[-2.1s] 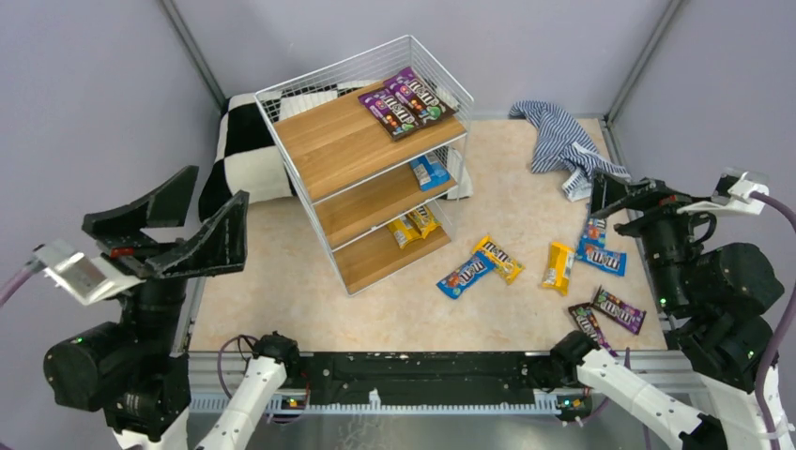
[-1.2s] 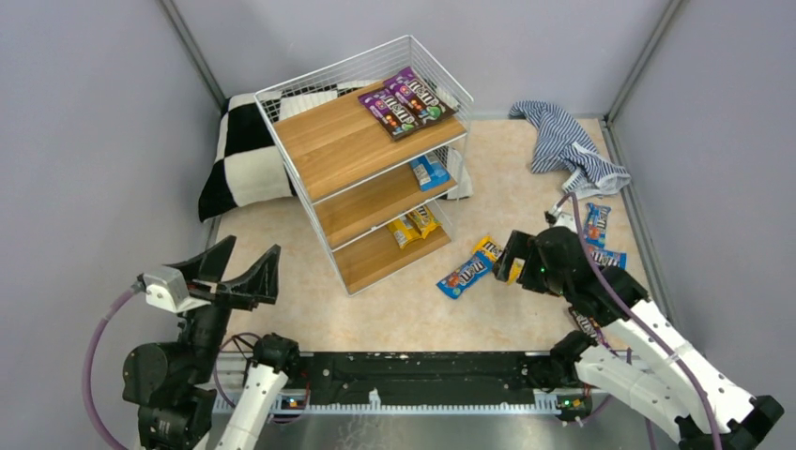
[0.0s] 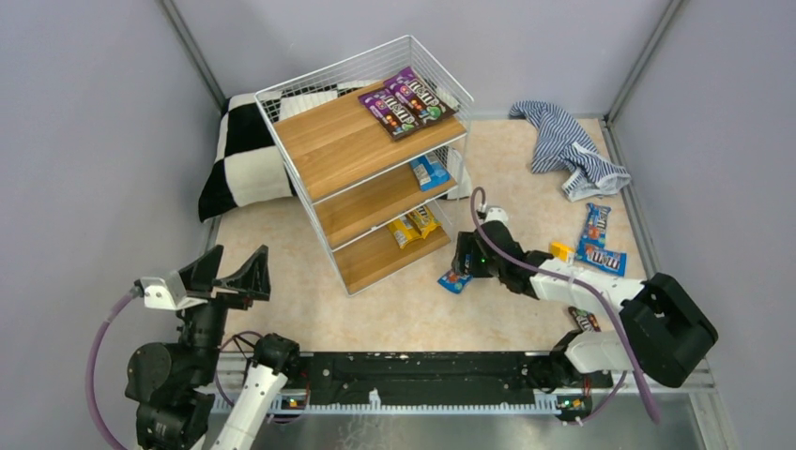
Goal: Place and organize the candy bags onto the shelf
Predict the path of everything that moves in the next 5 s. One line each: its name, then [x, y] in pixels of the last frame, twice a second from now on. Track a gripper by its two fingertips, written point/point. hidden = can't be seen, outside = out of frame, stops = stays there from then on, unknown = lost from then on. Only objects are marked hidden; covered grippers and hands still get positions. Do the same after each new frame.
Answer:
blue M&M's bag: [465, 270] [449, 272] hidden hidden [453, 271] [453, 271] [454, 269] [450, 256] [414, 231] [396, 207] [394, 194]
robot's left gripper: [222, 242]/[264, 243] [224, 242]/[266, 242] [227, 239]/[269, 239] [231, 238]/[271, 236] [228, 236]/[268, 236] [226, 237]/[266, 236] [230, 234]/[270, 233] [237, 229]/[278, 227] [227, 235]/[267, 234] [219, 238]/[259, 236] [221, 238]/[261, 237]
robot's right gripper: [454, 263]/[477, 263] [444, 281]/[461, 274] [418, 286]/[426, 284] [471, 279]/[494, 281] [463, 293]/[478, 301] [463, 282]/[469, 287] [465, 281]/[465, 281] [467, 266]/[467, 266] [419, 239]/[419, 239] [405, 208]/[405, 208] [403, 195]/[415, 195]

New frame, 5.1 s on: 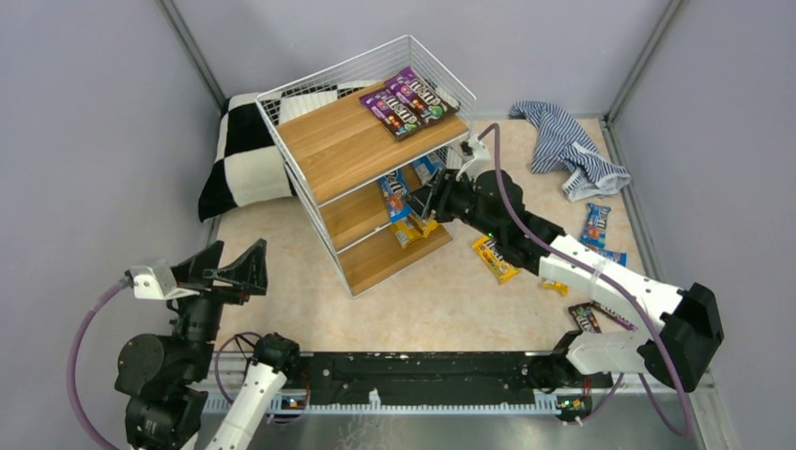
blue M&M's bag: [394, 193] [396, 191] [395, 186] [393, 177] [395, 177] stops
robot's left gripper: [222, 238]/[263, 236] [231, 237]/[271, 236] [231, 237]/[271, 236] [228, 239]/[269, 238] [227, 239]/[268, 239] [227, 239]/[268, 239] [232, 238]/[273, 237] [237, 237]/[277, 236] stops
robot's right gripper: [404, 196]/[418, 196] [402, 213]/[408, 216] [402, 206]/[402, 206] [400, 190]/[400, 190] [405, 192]/[406, 193] [410, 184]/[418, 189] [462, 224]/[488, 224] [508, 259]/[526, 276] [502, 268]/[513, 282] [508, 267]/[512, 272] [513, 251]/[513, 252]

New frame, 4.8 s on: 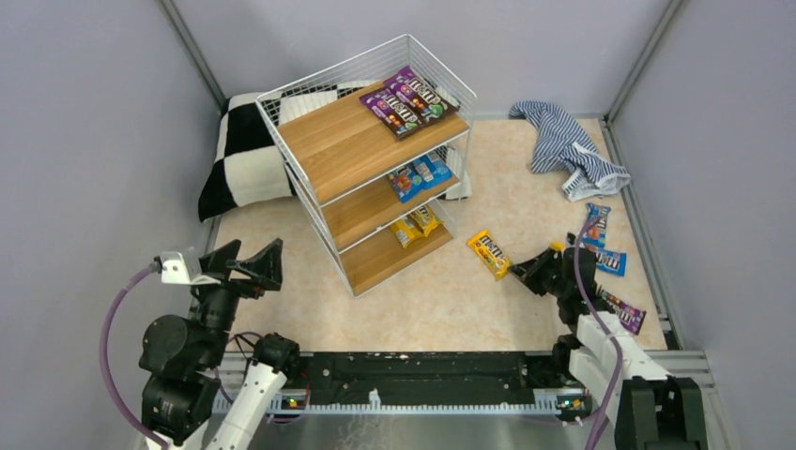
yellow M&M's bag: [490, 254] [490, 254] [490, 254] [488, 252] [477, 264] [403, 273] [384, 245] [381, 237] stops
robot's right gripper: [510, 266]/[510, 266] [505, 257]/[518, 270] [503, 259]/[513, 273] [506, 263]/[507, 263] [496, 267]/[496, 267] [424, 276]/[424, 276] [395, 247]/[395, 247] [391, 240]/[391, 240] [386, 238]/[388, 241] [430, 274]/[443, 279] [498, 285]/[513, 297]

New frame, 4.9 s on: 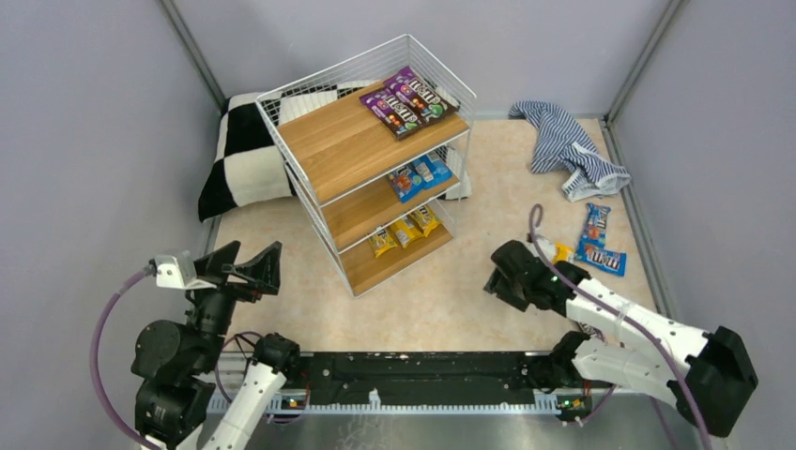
yellow M&M's bag: [558, 267] hidden [558, 267] [558, 267] [558, 267] [558, 265] [555, 264] [553, 263] [542, 263] [505, 264] [461, 271]
robot's right gripper: [487, 287]/[503, 296] [528, 261]/[558, 285] [521, 268]/[557, 273] [533, 283]/[560, 283] [544, 290]/[557, 289] [537, 278]/[537, 278] [504, 271]/[519, 270] [530, 276]/[552, 273] [539, 276]/[553, 273] [541, 266]/[541, 266] [464, 283]/[464, 283]

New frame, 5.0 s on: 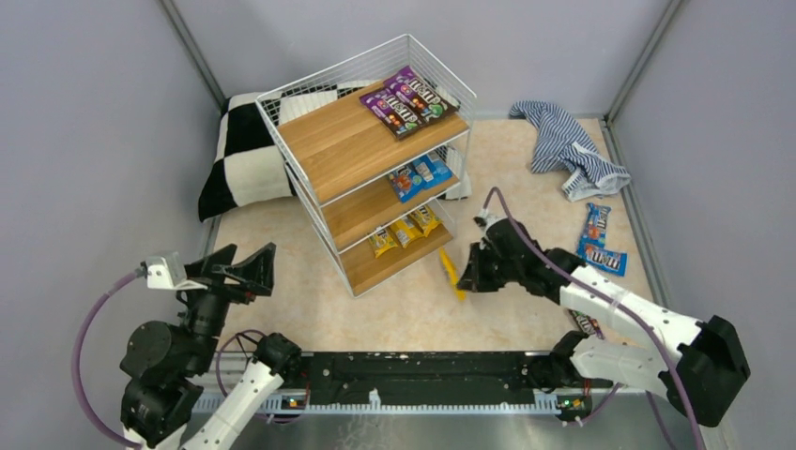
yellow M&M's bag: [453, 275] [377, 277] [362, 269] [358, 263] [357, 260] [356, 257] [356, 257] [356, 257] [356, 256] [356, 251] [356, 249]
robot's right gripper: [458, 286]/[458, 286] [386, 288]/[386, 288] [366, 278]/[366, 278] [358, 269]/[359, 269] [364, 269]/[371, 269] [371, 270]/[371, 270] [374, 266]/[374, 266] [363, 269]/[364, 269] [361, 279]/[362, 279] [364, 267]/[364, 267] [380, 273]/[384, 273]

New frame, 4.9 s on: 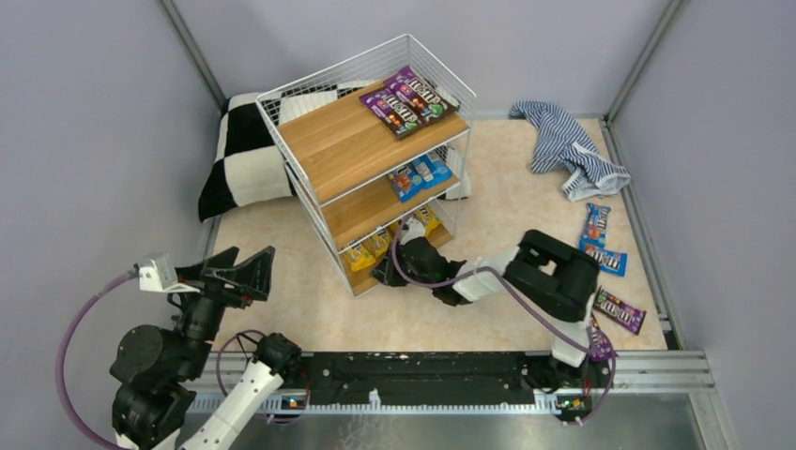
purple and brown M&M's bag: [591, 329] hidden [591, 329] [591, 329] [591, 329] [591, 329] [509, 292] [445, 269] [442, 270] [444, 269] [459, 263]
robot's left gripper: [238, 245]/[272, 244] [247, 241]/[282, 241] [240, 244]/[275, 243] [240, 242]/[276, 242] [245, 239]/[282, 241] [243, 239]/[279, 241] [244, 239]/[279, 240] [241, 242]/[276, 242] [257, 240]/[290, 241] [254, 241]/[287, 241] [251, 242]/[284, 241]
robot's right gripper: [372, 271]/[374, 271] [456, 261]/[479, 264] [547, 224]/[574, 241] [596, 245]/[619, 275] [610, 277]/[622, 314] [581, 297]/[592, 333] [518, 285]/[544, 312] [442, 264]/[476, 268] [448, 288]/[470, 303] [453, 277]/[460, 282] [466, 258]/[487, 267]

